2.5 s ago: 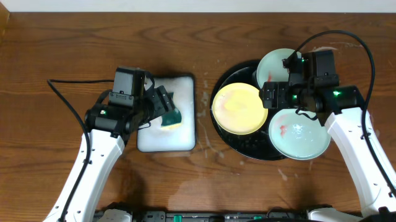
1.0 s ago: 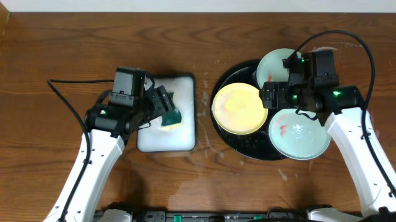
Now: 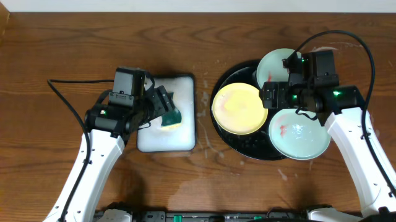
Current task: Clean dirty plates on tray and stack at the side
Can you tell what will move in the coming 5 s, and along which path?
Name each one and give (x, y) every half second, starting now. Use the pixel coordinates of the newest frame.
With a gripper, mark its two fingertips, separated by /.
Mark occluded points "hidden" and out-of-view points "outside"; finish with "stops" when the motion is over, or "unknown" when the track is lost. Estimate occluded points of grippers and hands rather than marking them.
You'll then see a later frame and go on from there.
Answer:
robot's left gripper: (148, 110)/(170, 98) (148, 110)/(170, 98) (148, 110)/(170, 98) (148, 110)/(170, 98) (148, 110)/(170, 98) (148, 110)/(170, 98) (148, 110)/(170, 98) (148, 110)/(170, 98) (148, 110)/(170, 98) (143, 97)/(165, 85) (115, 99)/(137, 84)

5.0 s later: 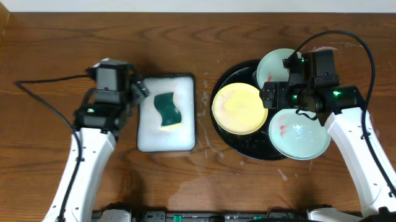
green and yellow sponge: (168, 110) (168, 110) (168, 110) (168, 110) (168, 110) (169, 110) (169, 110) (170, 110) (169, 110) (168, 109) (165, 99)
robot's left gripper: (115, 99)/(137, 84) (127, 104)/(144, 90) (148, 108)/(165, 99) (156, 110)/(174, 103) (157, 113)/(172, 108) (159, 111)/(177, 104) (158, 111)/(177, 104) (159, 111)/(178, 105) (158, 111)/(177, 105) (163, 112)/(170, 109) (157, 96)/(162, 94)
robot's right gripper: (261, 93)/(291, 93) (261, 93)/(291, 93) (261, 93)/(291, 93) (255, 92)/(283, 94) (250, 93)/(277, 95) (250, 93)/(277, 96) (250, 93)/(277, 96) (250, 93)/(277, 96) (251, 96)/(277, 98) stops

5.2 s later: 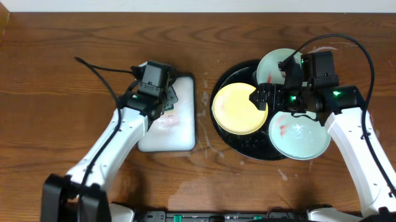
green and yellow sponge: (163, 96) (162, 96) (163, 98) (165, 100) (170, 100) (192, 97) (216, 94) (229, 102) (220, 102) (202, 94) (184, 92)
yellow plate: (239, 109) (239, 109) (239, 109) (239, 109) (239, 107) (238, 101) (235, 102) (232, 107) (231, 108) (229, 110) (231, 107)
pale green plate with small stain: (285, 73) (285, 73) (285, 73) (285, 73) (287, 75) (298, 79) (293, 79) stops
pale green plate with red smear: (299, 133) (299, 133) (299, 133) (299, 133) (297, 135) (286, 142) stops
robot's left gripper: (159, 96)/(163, 93) (156, 100)/(161, 99) (159, 102)/(164, 100) (165, 97)/(170, 95) (168, 99)/(173, 97) (196, 97)/(201, 96) (220, 93)/(225, 92) (230, 99)/(235, 99) (215, 103)/(220, 102) (197, 91)/(202, 89) (158, 95)/(162, 92)
robot's right gripper: (251, 97)/(277, 100) (251, 94)/(277, 97) (264, 90)/(271, 91) (263, 99)/(272, 101) (263, 103)/(264, 103) (263, 103)/(263, 103) (259, 104)/(259, 104) (255, 109)/(255, 109) (255, 112)/(255, 112) (251, 115)/(251, 115) (264, 99)/(264, 99)

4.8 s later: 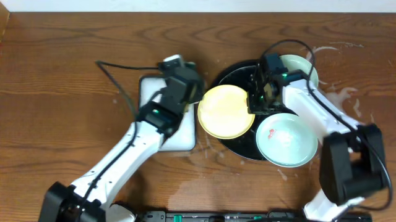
green and yellow sponge: (191, 88) (173, 98) (156, 108) (156, 110) (158, 109) (158, 105) (159, 101) (160, 101) (166, 95) (195, 95) (225, 94)
yellow plate: (226, 112) (237, 99) (247, 86) (247, 88) (246, 92) (247, 93) (248, 95) (247, 101) (243, 104) (242, 106) (240, 108)
robot's left gripper: (182, 83)/(187, 81) (139, 100)/(144, 97) (147, 110)/(152, 108) (154, 112)/(161, 109) (153, 112)/(163, 108) (158, 110)/(159, 110) (154, 97)/(156, 96) (157, 100)/(158, 99) (159, 96)/(160, 96) (196, 86)/(197, 85) (228, 92)/(230, 92)
robot's right gripper: (254, 108)/(254, 108) (269, 91)/(269, 91) (274, 77)/(274, 77) (272, 76)/(272, 76) (274, 81)/(274, 81) (274, 83)/(274, 83) (277, 84)/(277, 84) (271, 91)/(271, 91) (272, 104)/(272, 104) (265, 109)/(265, 109) (265, 109)/(265, 109)

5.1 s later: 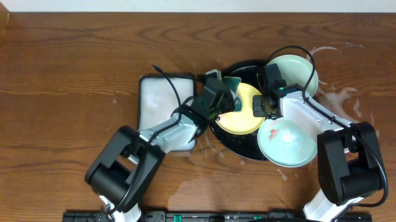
green and yellow sponge: (231, 94) (224, 90) (222, 87) (226, 89) (231, 92) (160, 96) (160, 103) stops
yellow plate: (240, 108) (239, 108) (239, 108) (239, 108) (240, 108) (244, 101) (251, 83) stops
robot's left gripper: (229, 95)/(230, 95) (220, 94)/(221, 94) (222, 79)/(223, 79) (224, 95)/(226, 95) (228, 93)/(230, 92) (153, 97)/(155, 97) (156, 104)/(157, 104) stops
robot's right gripper: (265, 109)/(265, 109) (265, 109)/(265, 109) (265, 109)/(265, 109) (265, 109)/(265, 109) (265, 109)/(265, 109) (271, 94)/(271, 94) (278, 74)/(278, 74) (266, 70)/(266, 70) (265, 70)/(265, 70) (265, 70)/(265, 70) (272, 71)/(272, 71)

